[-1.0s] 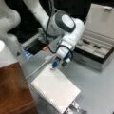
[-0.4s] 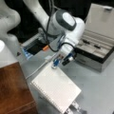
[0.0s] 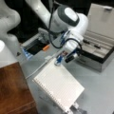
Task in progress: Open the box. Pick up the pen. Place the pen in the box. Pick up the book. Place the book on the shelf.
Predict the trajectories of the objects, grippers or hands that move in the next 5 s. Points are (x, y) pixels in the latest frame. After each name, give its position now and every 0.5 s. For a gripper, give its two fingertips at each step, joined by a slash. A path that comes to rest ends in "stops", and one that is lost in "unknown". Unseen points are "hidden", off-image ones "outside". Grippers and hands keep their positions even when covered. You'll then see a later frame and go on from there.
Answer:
white spiral notebook: (60, 84) (63, 76) (61, 70) (57, 61) (52, 53) (44, 50) (34, 49) (20, 53) (9, 59) (1, 64) (0, 66)
gripper: (56, 65)/(56, 65) (60, 56)/(59, 56) (60, 49)/(59, 50) (57, 42)/(57, 42) (55, 32)/(54, 32) (49, 27)/(49, 28) (40, 27)/(40, 27) (26, 30)/(26, 30) (16, 35)/(16, 36) (4, 41)/(5, 41) outside

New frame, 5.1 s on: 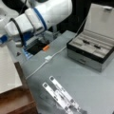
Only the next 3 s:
white spiral notebook: (0, 66) (0, 71) (0, 73) stops
gripper: outside outside (2, 43)/(5, 45) (24, 35)/(25, 38) (38, 32)/(40, 34) (48, 36)/(55, 33) (56, 47)/(65, 38)

